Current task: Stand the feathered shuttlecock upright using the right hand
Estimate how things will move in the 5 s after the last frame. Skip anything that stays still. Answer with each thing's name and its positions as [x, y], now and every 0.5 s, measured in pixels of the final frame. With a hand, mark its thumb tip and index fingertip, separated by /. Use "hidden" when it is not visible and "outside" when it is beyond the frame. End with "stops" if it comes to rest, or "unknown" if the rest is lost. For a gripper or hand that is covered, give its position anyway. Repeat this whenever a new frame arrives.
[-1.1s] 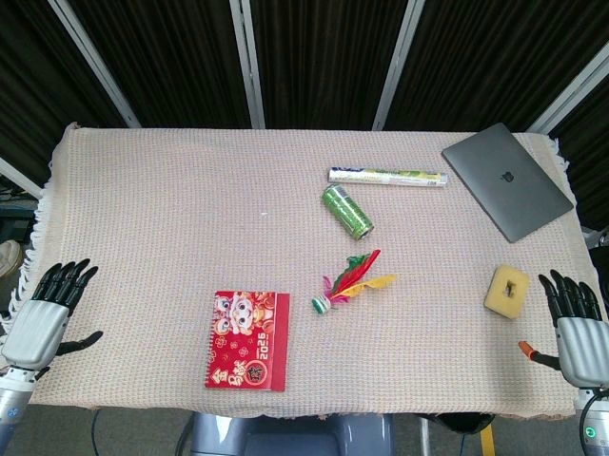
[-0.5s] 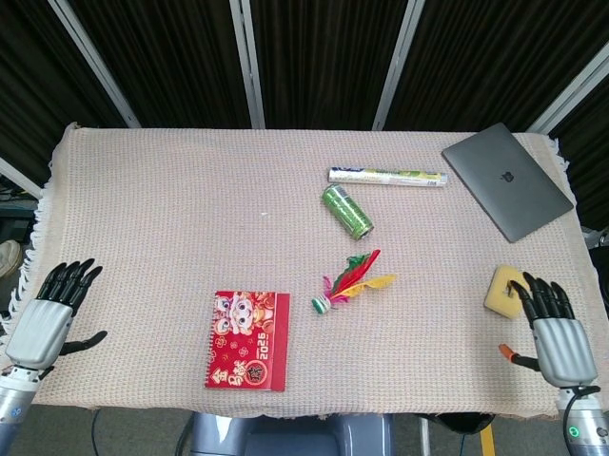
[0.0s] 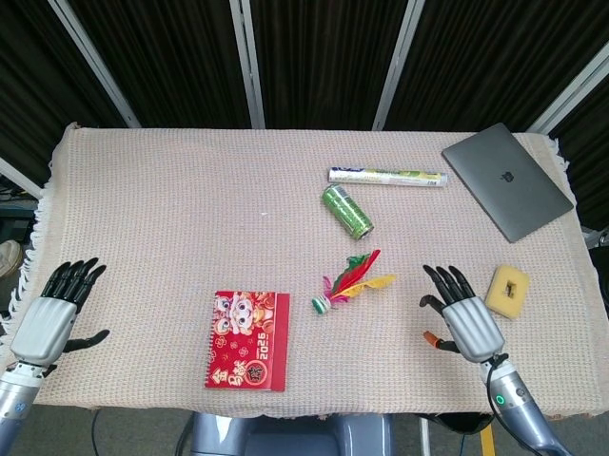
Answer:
multicolored feathered shuttlecock: [348, 283] [348, 283] [348, 283] [348, 283] [348, 282] [345, 281] [341, 283] [354, 282] [341, 304] [341, 318] [331, 311]
left robot hand: [108, 332]/[106, 266] [114, 327]/[113, 262] [117, 324]/[115, 260] [116, 321]/[113, 258] [113, 319]/[109, 255] [111, 319]/[107, 255] [112, 324]/[108, 259] [109, 329]/[105, 261] [108, 332]/[105, 264] [108, 335]/[105, 267] [106, 337]/[101, 269]
right robot hand: [425, 334]/[422, 304] [411, 312]/[406, 286] [397, 298]/[393, 274] [384, 290]/[380, 270] [383, 284]/[379, 272] [380, 280]/[378, 272] [374, 285]/[372, 276] [366, 295]/[364, 286] [359, 321]/[353, 311] [353, 346]/[345, 335] [373, 344]/[343, 300]

